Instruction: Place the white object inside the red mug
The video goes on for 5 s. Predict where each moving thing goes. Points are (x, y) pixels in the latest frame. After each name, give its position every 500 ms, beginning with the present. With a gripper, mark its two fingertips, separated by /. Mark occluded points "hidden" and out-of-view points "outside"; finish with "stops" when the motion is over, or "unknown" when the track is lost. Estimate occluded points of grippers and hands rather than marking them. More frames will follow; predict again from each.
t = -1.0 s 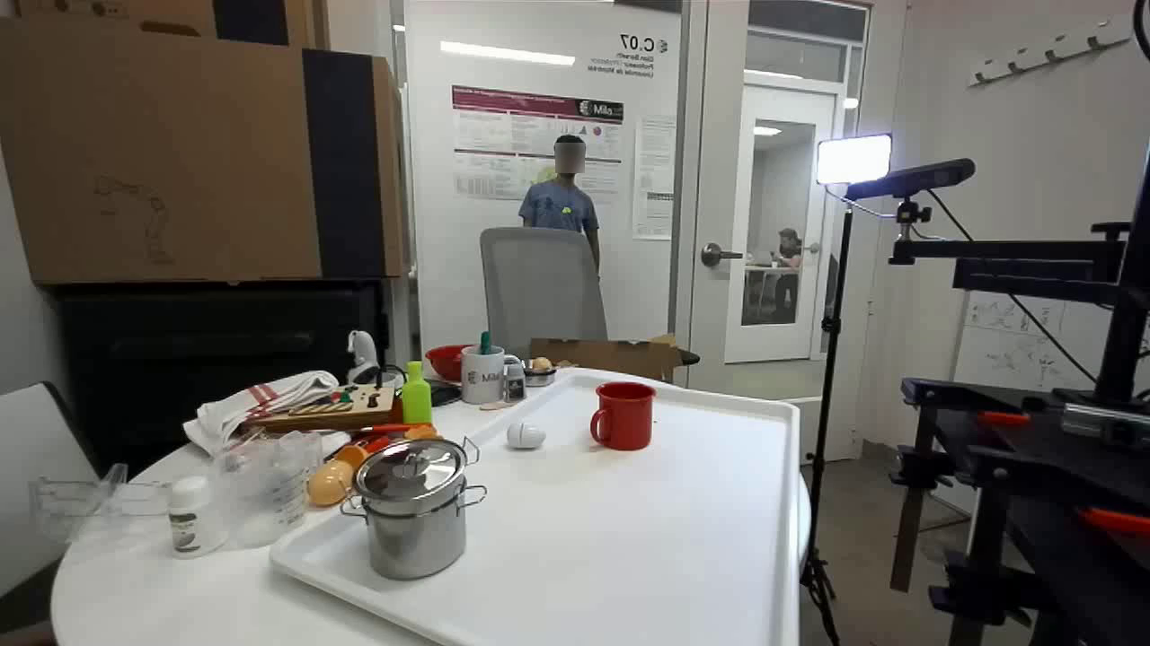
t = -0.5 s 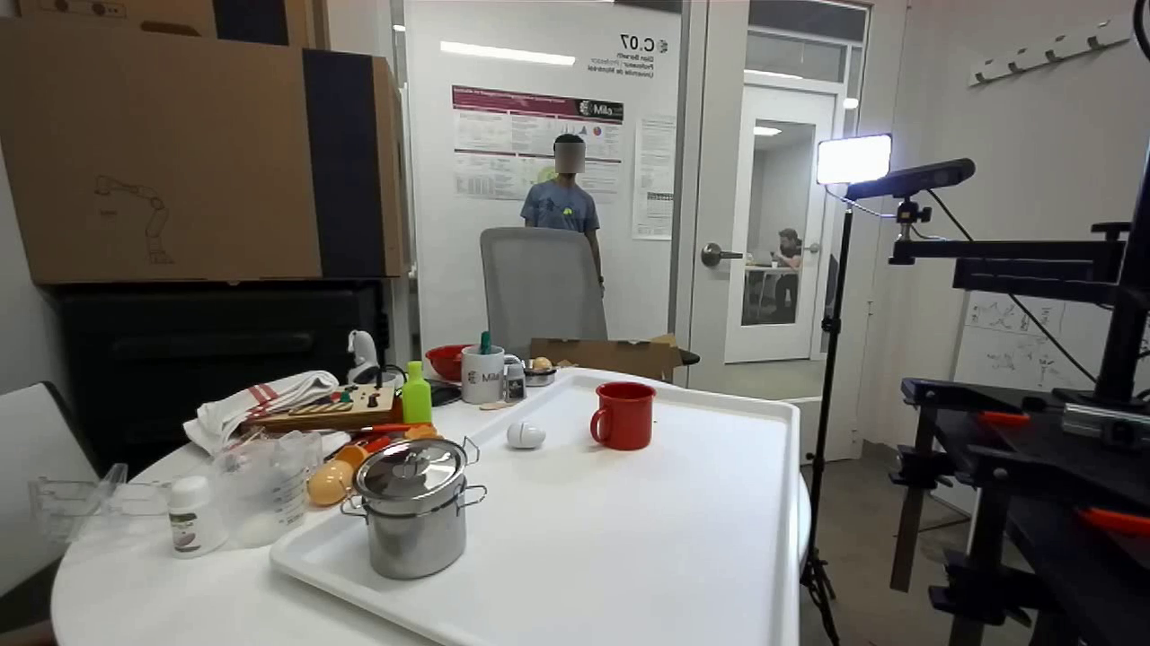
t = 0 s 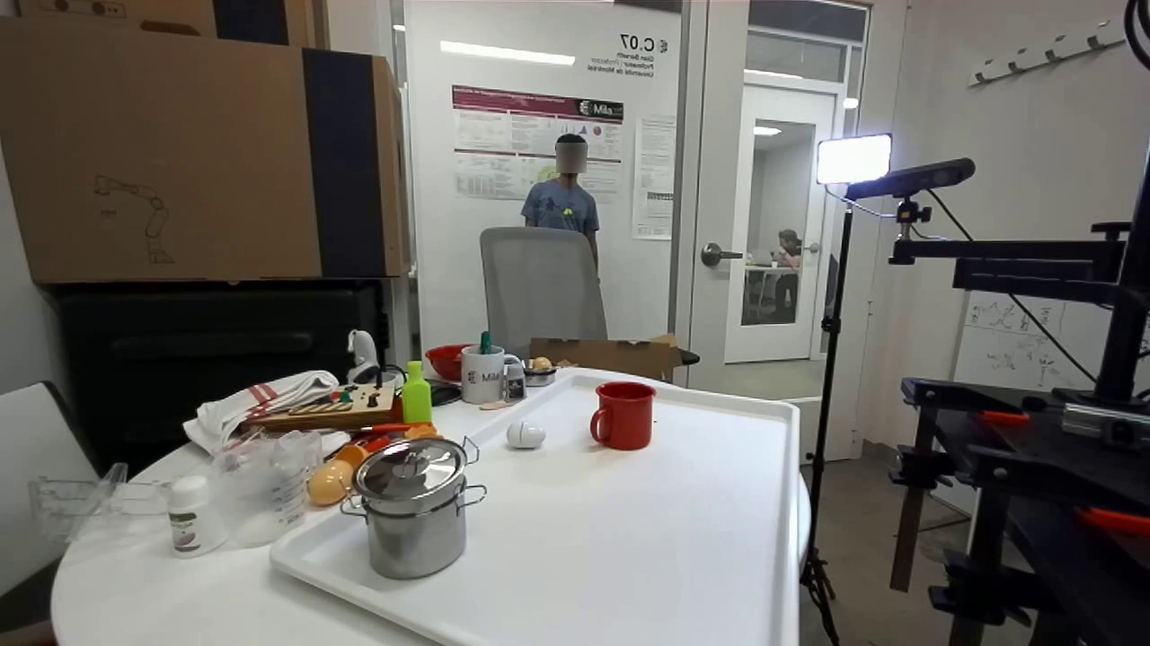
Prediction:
gripper: outside (613, 66)/(598, 50) (567, 171)/(549, 170) (562, 174)/(542, 173) (572, 255)/(550, 265) (560, 303)/(534, 317) (552, 315)/(526, 329) (543, 366)/(521, 380) (532, 388)/(513, 404) (533, 413)/(514, 431) (539, 416)/(522, 432)

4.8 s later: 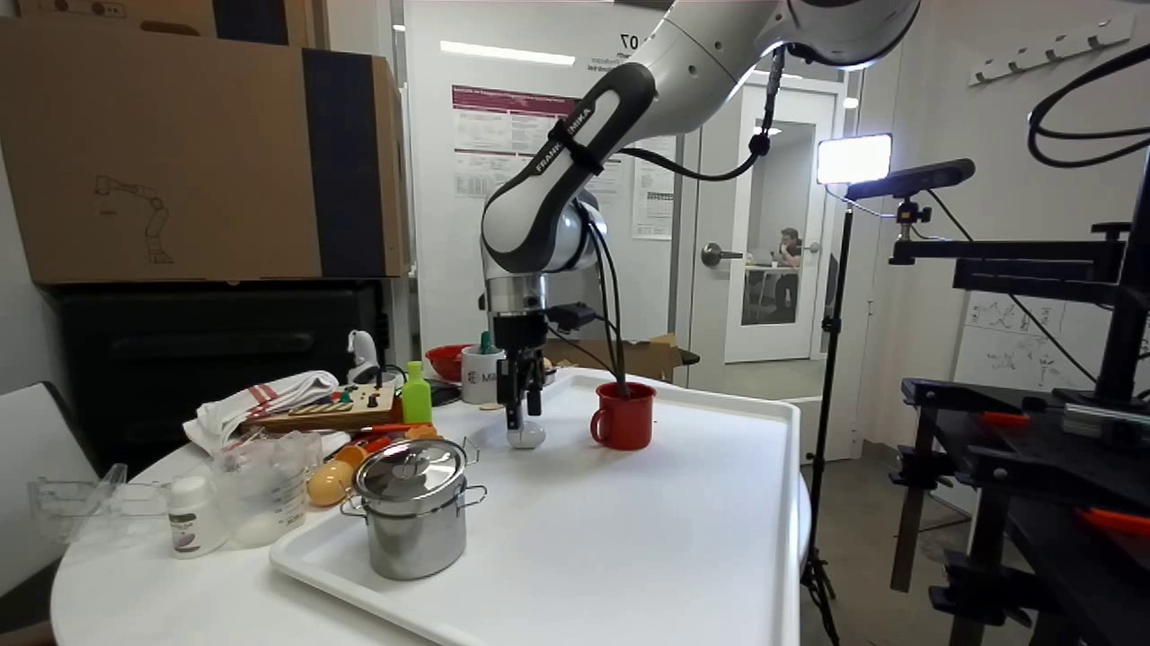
small white rounded object: (525, 436) (525, 436) (525, 436) (524, 430) (525, 411) (541, 386) (557, 361) (592, 358) (621, 366) (623, 392) (621, 404)
gripper: (536, 417)/(518, 434) (538, 417)/(521, 434) (535, 428)/(520, 446) (532, 437)/(525, 447) (522, 410)/(513, 419) (526, 362)/(513, 369) (562, 362)/(545, 369) (606, 365)/(587, 371) (632, 366)/(611, 372) (633, 366)/(611, 372) (640, 355)/(597, 368)

